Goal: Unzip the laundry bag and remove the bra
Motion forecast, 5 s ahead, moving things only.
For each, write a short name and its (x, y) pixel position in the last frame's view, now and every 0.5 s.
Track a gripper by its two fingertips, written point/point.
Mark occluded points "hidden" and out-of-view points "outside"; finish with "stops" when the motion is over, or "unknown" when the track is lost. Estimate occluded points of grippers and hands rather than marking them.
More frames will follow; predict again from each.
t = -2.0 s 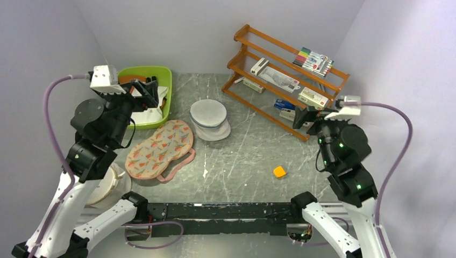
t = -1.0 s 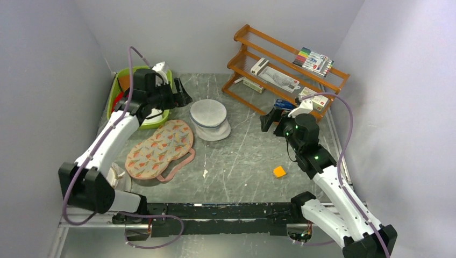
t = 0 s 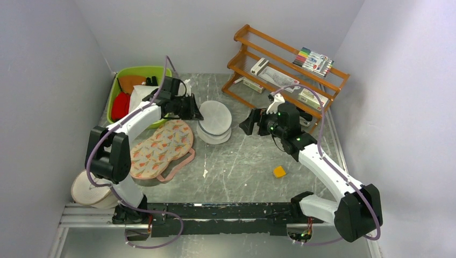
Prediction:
white mesh laundry bag: (214, 122) (219, 128) (224, 140) (224, 140) (230, 141) (234, 142) (234, 146) (233, 151) (232, 153) stops
robot's left gripper: (203, 119)/(203, 119) (210, 125)/(210, 125) (213, 135)/(213, 135) (209, 129)/(211, 131) (216, 126)/(230, 135) (229, 140)/(234, 142) (223, 146)/(223, 146) (223, 148)/(223, 148) (223, 137)/(236, 145) (234, 130)/(248, 137) (240, 136)/(254, 145)
robot's right gripper: (240, 124)/(257, 123) (237, 126)/(252, 120) (232, 125)/(241, 121) (233, 130)/(234, 129) (241, 128)/(241, 128) (237, 130)/(239, 132) (246, 123)/(255, 123) (234, 144)/(238, 143) (230, 150)/(233, 149) (255, 137)/(267, 139) (276, 134)/(288, 139)

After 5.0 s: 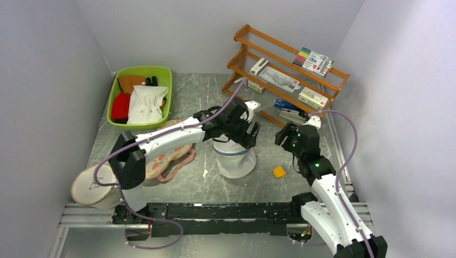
white mesh laundry bag: (234, 155) (232, 153) (227, 154) (227, 154) (227, 155) (227, 154) (227, 153) (230, 146) (238, 137) (240, 139) (234, 142)
robot's left gripper: (241, 135)/(254, 144) (246, 140)/(249, 143) (237, 138)/(237, 138) (235, 138)/(235, 138) (234, 137)/(234, 137) (234, 137)/(234, 137) (233, 137)/(233, 137) (228, 122)/(237, 128) (226, 128)/(234, 132) (227, 129)/(231, 132) (226, 131)/(226, 131)
robot's right gripper: (277, 134)/(289, 139) (268, 134)/(281, 137) (250, 135)/(258, 130) (235, 141)/(238, 137) (235, 139)/(237, 137) (236, 138)/(236, 138) (242, 131)/(242, 131) (239, 129)/(239, 129) (236, 129)/(236, 129) (235, 131)/(235, 131) (239, 129)/(239, 128)

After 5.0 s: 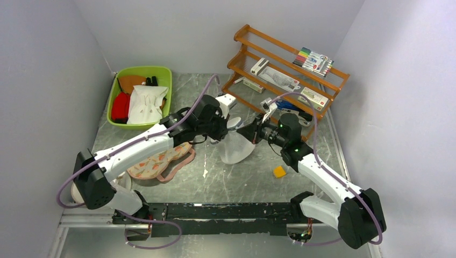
white mesh laundry bag: (234, 142) (234, 145) (229, 142) (231, 146) (234, 144) (233, 145) (228, 148) (225, 150) stops
robot's left gripper: (226, 131)/(226, 131) (220, 133)/(222, 134) (219, 125)/(230, 132) (227, 130)/(230, 131) (228, 132)/(231, 134) (227, 131)/(227, 131) (223, 129)/(223, 129) (224, 133)/(226, 135) (223, 130)/(235, 138) (222, 128)/(236, 137) (226, 134)/(231, 137)

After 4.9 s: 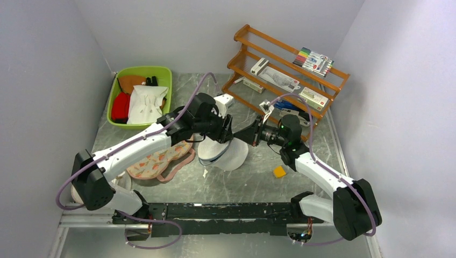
white mesh laundry bag: (224, 151) (225, 153) (223, 152) (221, 151) (219, 149) (221, 149) (223, 150) (223, 152) (220, 152) (216, 150) (214, 146)
robot's left gripper: (225, 132)/(233, 137) (228, 134)/(228, 134) (223, 131)/(223, 131) (220, 128)/(220, 128) (216, 126)/(216, 126) (210, 127)/(215, 132) (216, 132)/(228, 142) (220, 138)/(220, 138) (213, 135)/(213, 135) (211, 121)/(211, 121) (205, 113)/(205, 113)
robot's right gripper: (233, 134)/(234, 134) (234, 135)/(234, 134) (235, 130)/(235, 130) (235, 130)/(235, 130) (233, 131)/(233, 130) (233, 132)/(233, 132) (231, 135)/(232, 135) (231, 138)/(231, 138) (230, 133)/(230, 133) (228, 128)/(231, 126) (227, 131)/(243, 124)

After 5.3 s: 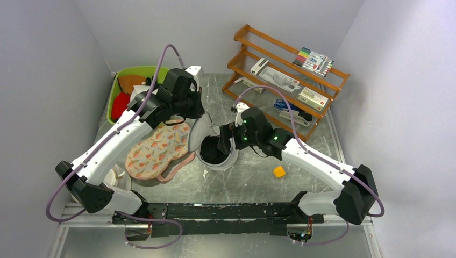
black bra: (215, 150) (218, 148) (224, 145) (221, 144) (220, 147) (221, 149) (221, 150) (221, 150) (222, 151) (224, 149) (220, 142)
robot's left gripper: (204, 112)/(204, 112) (199, 113)/(199, 113) (190, 122)/(190, 122) (175, 119)/(177, 119) (177, 128)/(193, 131) (219, 142)/(228, 144) (221, 143)/(230, 148) (222, 150)/(222, 150) (226, 138)/(226, 138) (230, 120)/(230, 120) (225, 109)/(225, 109)
robot's right gripper: (218, 146)/(236, 138) (232, 154)/(246, 148) (243, 136)/(251, 134) (237, 139)/(239, 138) (236, 139)/(239, 138) (237, 143)/(237, 143) stops

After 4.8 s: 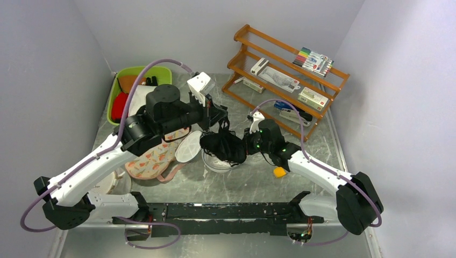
black bra: (223, 144) (215, 140) (219, 140) (204, 110) (160, 86) (135, 89) (149, 87) (151, 93) stops
robot's left gripper: (228, 113)/(228, 113) (224, 105)/(224, 105) (231, 107)/(231, 107) (203, 61)/(203, 61) (144, 41)/(144, 41) (127, 37)/(127, 37) (127, 65)/(127, 65) (132, 93)/(132, 93) (114, 89)/(121, 84) (148, 85)/(160, 80) (180, 109)/(190, 112)

